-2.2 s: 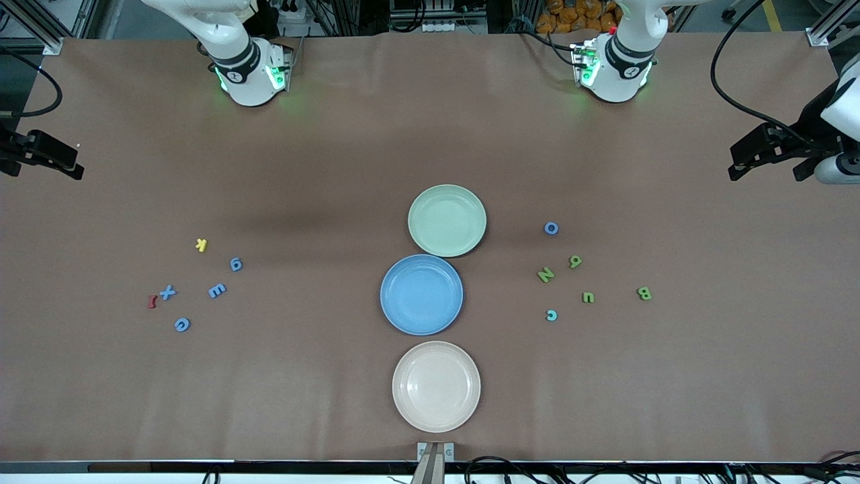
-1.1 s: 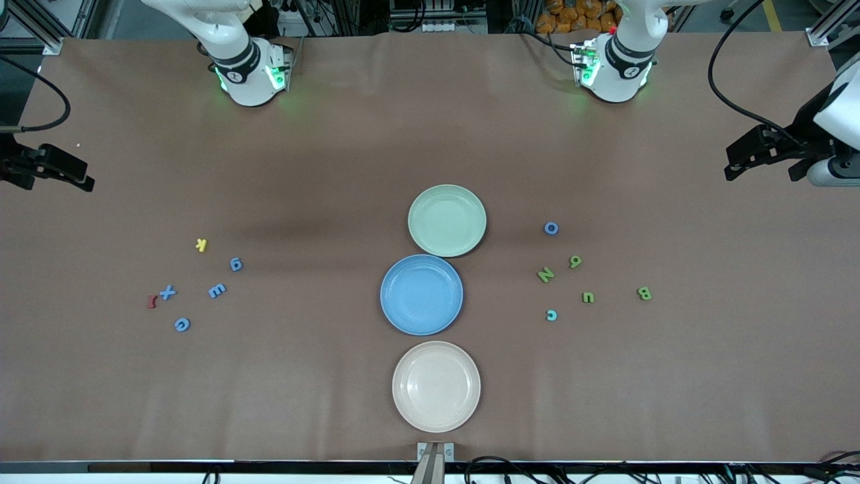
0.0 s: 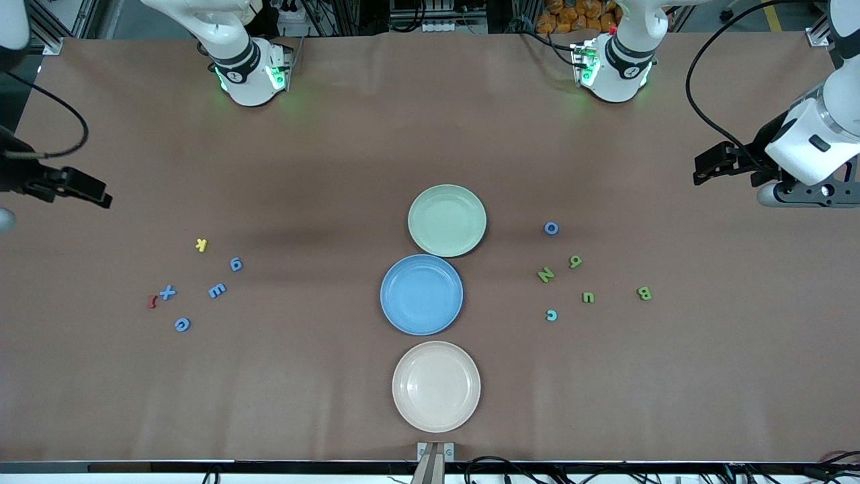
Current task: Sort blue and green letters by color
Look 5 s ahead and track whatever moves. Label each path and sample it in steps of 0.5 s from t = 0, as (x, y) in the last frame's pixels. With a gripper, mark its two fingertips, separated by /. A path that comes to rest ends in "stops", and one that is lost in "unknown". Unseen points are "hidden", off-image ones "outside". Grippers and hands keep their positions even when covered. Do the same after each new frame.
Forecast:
robot's left gripper: (697, 181)/(750, 182) (695, 181)/(748, 182) (671, 188)/(721, 191) (632, 195)/(677, 199) (619, 201)/(662, 206) (613, 209)/(656, 214) (604, 214)/(645, 220) (601, 217)/(642, 223) (601, 219)/(643, 224) (595, 223)/(636, 229) (567, 241)/(605, 253)
robot's right gripper: (56, 197)/(107, 202) (106, 235)/(149, 245) (135, 243)/(174, 255) (150, 248)/(187, 261) (177, 258)/(209, 274) (203, 263)/(233, 278) (218, 260)/(247, 274) (220, 260)/(247, 274) (227, 262)/(244, 270) stops

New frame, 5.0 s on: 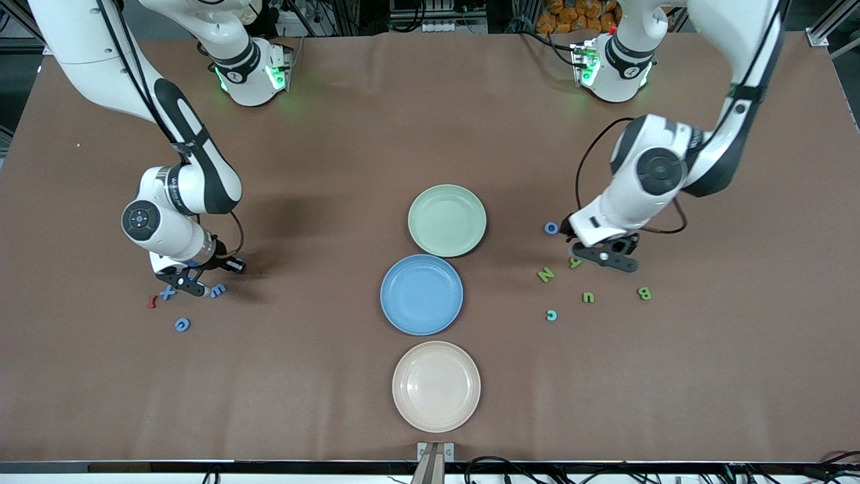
blue lowercase letter g: (235, 265) (243, 271) (270, 276) (333, 276) (389, 280) (414, 290) (421, 293) stops
robot's left gripper: (569, 240)/(607, 252) (558, 245)/(590, 265) (567, 252)/(596, 274) (566, 253)/(593, 277) (564, 252)/(590, 277) (569, 259)/(583, 272) (571, 263)/(579, 270) (550, 264)/(560, 268) (488, 232)/(498, 236) (452, 206)/(468, 211) (477, 225)/(513, 228)
robot's right gripper: (232, 266)/(242, 270) (234, 270)/(244, 275) (259, 282)/(270, 284) (321, 282)/(333, 283) (384, 289)/(396, 288) (399, 285)/(424, 282) (384, 282)/(419, 278) (315, 293)/(353, 287) (248, 302)/(288, 302) (198, 288)/(233, 302) (184, 280)/(206, 309)

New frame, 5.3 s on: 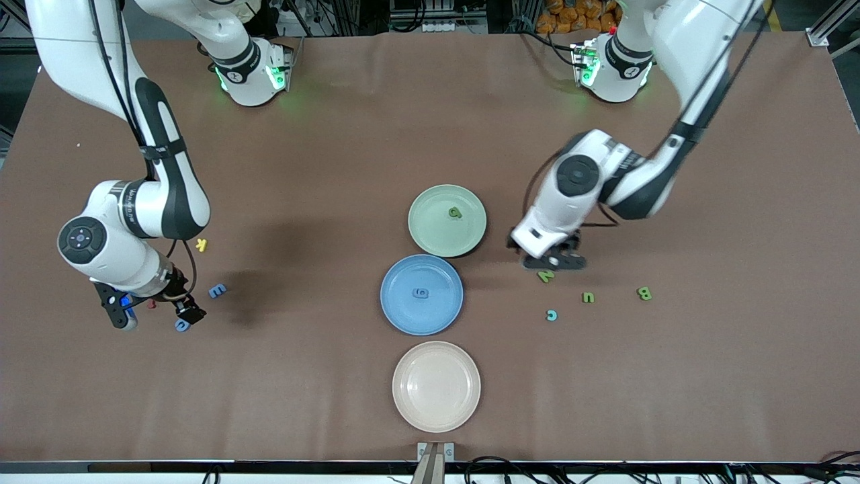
blue letter E: (216, 290) (216, 290) (216, 290) (217, 291) (222, 292) (236, 294) (277, 296) (334, 294) hidden (422, 280) (422, 280)
green letter u: (587, 297) hidden hidden hidden hidden hidden hidden hidden hidden (468, 231) (468, 231)
robot's left gripper: (518, 251)/(555, 252) (576, 280)/(614, 280) (576, 293)/(613, 294) (572, 295)/(608, 298) (570, 294)/(604, 297) (591, 299)/(602, 300) (573, 297)/(583, 297) (498, 263)/(508, 262) (454, 224)/(466, 223) (472, 245)/(506, 238) (524, 275)/(557, 263)
robot's right gripper: (184, 284)/(201, 314) (195, 284)/(208, 315) (204, 282)/(216, 311) (214, 288)/(220, 303) (218, 291)/(222, 299) (223, 294)/(231, 299) (274, 299)/(284, 301) (328, 298)/(338, 298) (389, 290)/(399, 287) (399, 280)/(425, 274) (378, 288)/(414, 281)

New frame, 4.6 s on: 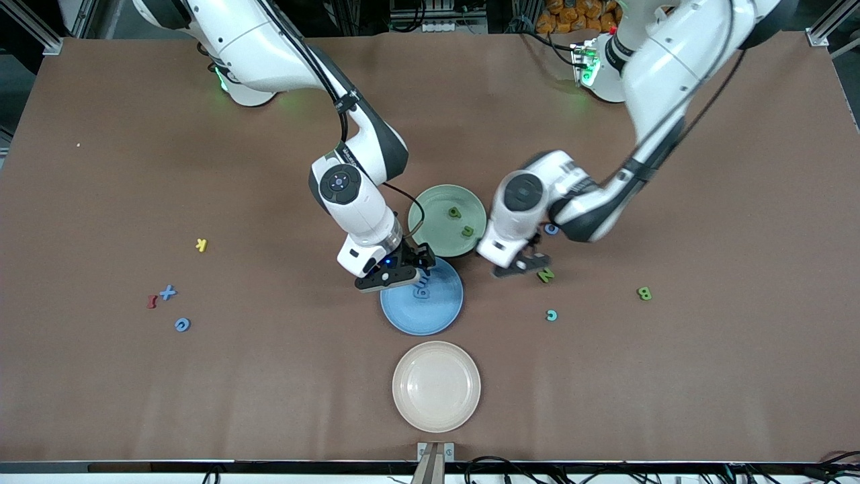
green letter N: (546, 274) hidden hidden hidden hidden hidden (523, 269) hidden (454, 231) stops
robot's left gripper: (488, 255)/(522, 248) (524, 275)/(556, 261) (533, 278)/(564, 264) (532, 278)/(562, 264) (538, 277)/(556, 268) (541, 277)/(551, 272) (508, 266)/(519, 262) (453, 225)/(465, 222) (455, 227)/(480, 221) (505, 261)/(540, 251) (591, 282)/(628, 277)
robot's right gripper: (395, 280)/(427, 273) (371, 291)/(407, 285) (313, 298)/(350, 294) (257, 308)/(294, 306) (201, 316)/(239, 319) (179, 306)/(213, 319) (173, 299)/(205, 315) (191, 299)/(217, 319) (176, 301)/(201, 322) (169, 304)/(192, 326) (167, 312)/(190, 334)

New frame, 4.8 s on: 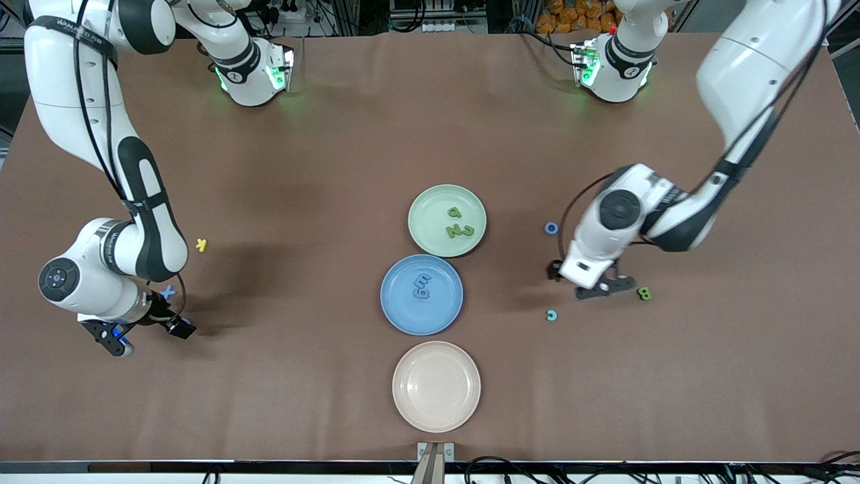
blue capital letter G: (183, 324) (183, 324) (183, 324) (193, 329) hidden hidden hidden hidden (398, 289) stops
green letter B: (644, 293) (644, 293) (644, 293) (644, 293) (645, 293) (646, 293) (624, 293) (596, 292) hidden hidden hidden
robot's left gripper: (559, 279)/(594, 271) (617, 282)/(654, 278) (638, 288)/(674, 284) (637, 290)/(672, 288) (630, 291)/(663, 289) (640, 296)/(651, 296) (641, 302)/(652, 301) (587, 295)/(597, 293) (503, 257)/(513, 254) (457, 223)/(467, 219) (481, 245)/(508, 227)
robot's right gripper: (168, 308)/(191, 330) (170, 314)/(192, 334) (177, 323)/(185, 331) (180, 327)/(190, 334) (239, 330)/(251, 334) (310, 320)/(323, 321) (373, 299)/(386, 297) (404, 283)/(427, 280) (382, 288)/(419, 286) (330, 304)/(367, 308) (262, 320)/(295, 332)

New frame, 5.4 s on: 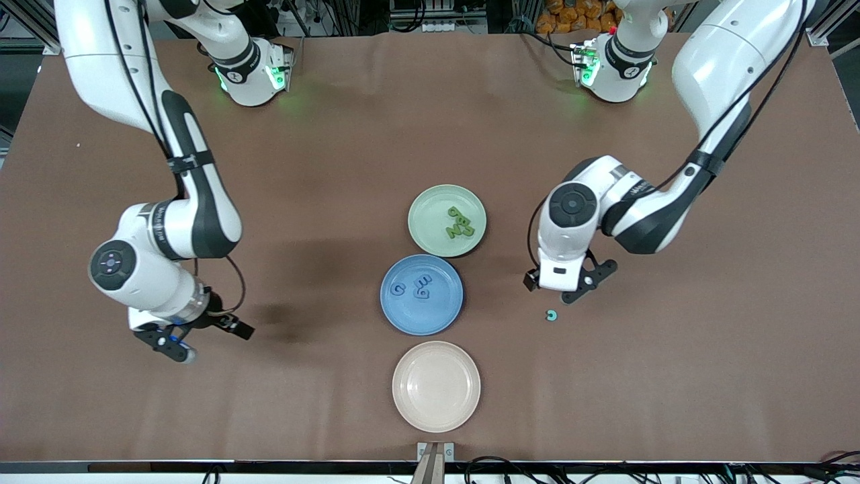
blue letter X: hidden hidden (167, 292) (167, 292) (167, 292) (167, 292) (167, 293) (169, 293) (185, 296) (230, 300) (284, 303)
robot's left gripper: (537, 285)/(567, 262) (567, 285)/(603, 267) (600, 273)/(642, 262) (625, 246)/(669, 237) (653, 230)/(701, 220) (673, 212)/(724, 203) (671, 194)/(727, 194) stops
robot's right gripper: (219, 317)/(250, 334) (181, 309)/(202, 336) (169, 293)/(183, 325) (149, 285)/(160, 316) (149, 278)/(159, 308) (158, 278)/(168, 307) (162, 279)/(171, 305) (168, 289)/(171, 299) (176, 292)/(181, 301) (214, 305)/(222, 312) (277, 310)/(288, 314)

